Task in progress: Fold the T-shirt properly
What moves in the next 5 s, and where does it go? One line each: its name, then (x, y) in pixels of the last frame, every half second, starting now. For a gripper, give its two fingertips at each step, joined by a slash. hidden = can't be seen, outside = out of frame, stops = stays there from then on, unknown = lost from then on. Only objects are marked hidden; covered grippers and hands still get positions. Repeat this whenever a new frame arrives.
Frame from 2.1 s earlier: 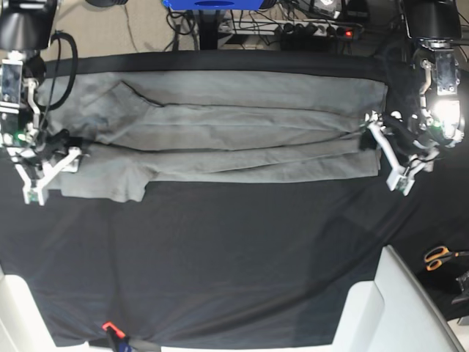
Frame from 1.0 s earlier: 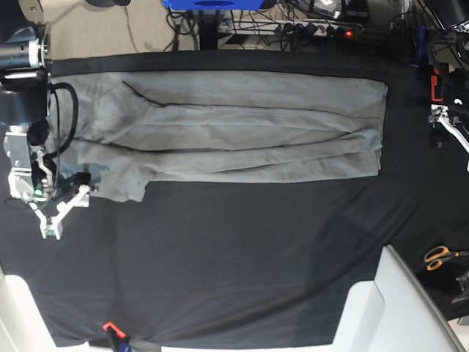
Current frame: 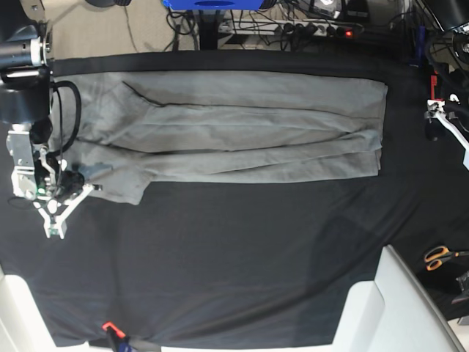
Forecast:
robot's left gripper: (462, 139)/(430, 137) (462, 140)/(430, 137) (461, 139)/(430, 137) (461, 139)/(430, 136) (461, 139)/(429, 136) (461, 139)/(429, 137) (462, 140)/(431, 138) (447, 149)/(415, 143) (447, 148)/(415, 141) (468, 144)/(443, 148) (419, 122)/(400, 132)
robot's right gripper: (74, 199)/(72, 198) (93, 224)/(64, 225) (154, 198)/(127, 209) (142, 200)/(115, 209) (132, 201)/(130, 202) (137, 187)/(135, 187) (127, 156)/(125, 157) (127, 133)/(124, 133) (142, 123)/(133, 124) (120, 140)/(89, 136) (120, 135)/(91, 131)

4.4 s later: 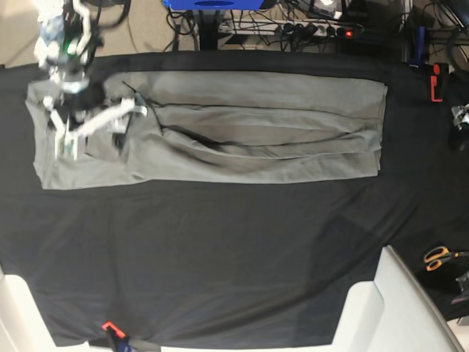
grey T-shirt: (204, 128) (204, 128) (204, 128) (204, 128) (204, 128) (204, 128) (215, 129) (213, 130) (198, 130) (187, 130) (182, 130)
robot's left gripper: outside/(449, 151) (425, 115)/(406, 125) (395, 141)/(375, 148) (386, 133)/(369, 144) (388, 134)/(370, 145) (365, 143)/(347, 151) (372, 146)/(370, 147) (398, 157)/(396, 157) (318, 145)/(316, 144) (254, 147)/(252, 146) (215, 145)/(213, 145)
robot's right gripper: (117, 154)/(86, 151) (119, 138)/(89, 135) (124, 127)/(94, 124) (131, 128)/(101, 127) stops

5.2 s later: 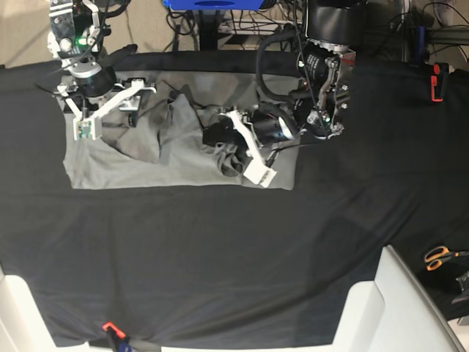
robot's left gripper: (208, 143)/(206, 142) (205, 145)/(203, 144) (177, 141)/(166, 132) (169, 169)/(150, 155) (162, 227)/(144, 212) (385, 149)/(385, 149) (243, 143)/(243, 143) (220, 150)/(220, 150) (204, 156)/(203, 156) (185, 137)/(185, 137) (167, 134)/(167, 134)
robot's right gripper: (131, 130)/(102, 129) (131, 130)/(102, 129) (132, 130)/(102, 129) (131, 130)/(101, 129) (121, 143)/(91, 140) (208, 150)/(200, 153) (81, 140)/(81, 140) (65, 125)/(65, 125) stops

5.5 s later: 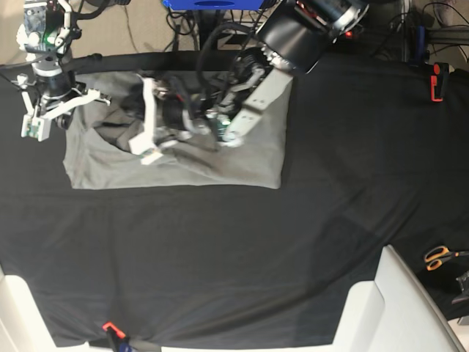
robot's left gripper: (125, 105)/(125, 105) (184, 155)/(184, 155) (189, 132)/(189, 132) (155, 108)/(155, 107) (152, 154)/(152, 154) (253, 184)/(253, 184) (393, 128)/(393, 128) (397, 121)/(397, 121) (395, 120)/(395, 120) (393, 112)/(393, 112) (394, 116)/(393, 116)
robot's right gripper: (64, 131)/(64, 131) (65, 130)/(65, 130) (66, 128)/(65, 128) (66, 128)/(66, 128) (66, 129)/(66, 129) (82, 132)/(82, 132) (172, 156)/(145, 166) (175, 155)/(140, 173) (162, 156)/(150, 164) (153, 173)/(152, 174) (150, 177)/(149, 178)

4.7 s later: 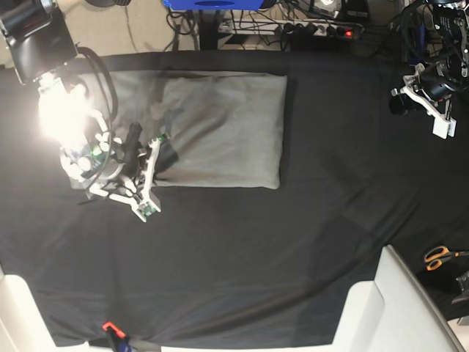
robot's left gripper: (393, 113)/(393, 113) (393, 116)/(393, 116) (394, 116)/(394, 116) (395, 122)/(395, 122) (396, 122)/(395, 122) (389, 116)/(389, 116) (389, 113)/(389, 113) (388, 113)/(388, 113) (383, 111)/(383, 111) stops
robot's right gripper: (153, 180)/(152, 181) (154, 172)/(137, 182) (165, 132)/(131, 141) (160, 116)/(127, 122) (146, 103)/(139, 104) (140, 97)/(137, 98) (87, 143)/(51, 148) (47, 132)/(24, 121) (84, 135)/(61, 129) (81, 141)/(57, 136) (122, 139)/(99, 137)

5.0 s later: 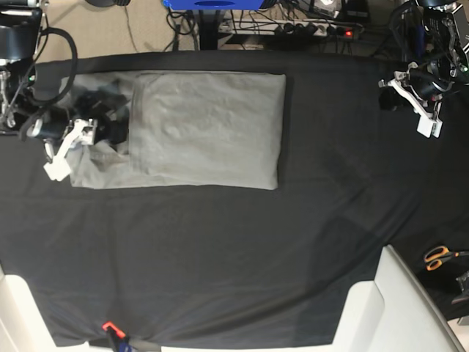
grey T-shirt: (175, 130) (179, 129) (188, 130) (206, 131) (222, 131) (231, 131) (233, 131) stops
robot's right gripper: (122, 139)/(99, 137) (117, 128)/(115, 128) (121, 143)/(119, 143) (169, 144)/(167, 144) (212, 143)/(209, 143) (225, 150)/(222, 149) (238, 140)/(235, 140) (267, 143)/(236, 146) (302, 137)/(272, 143) (220, 153)/(215, 153) (212, 152)/(211, 152)

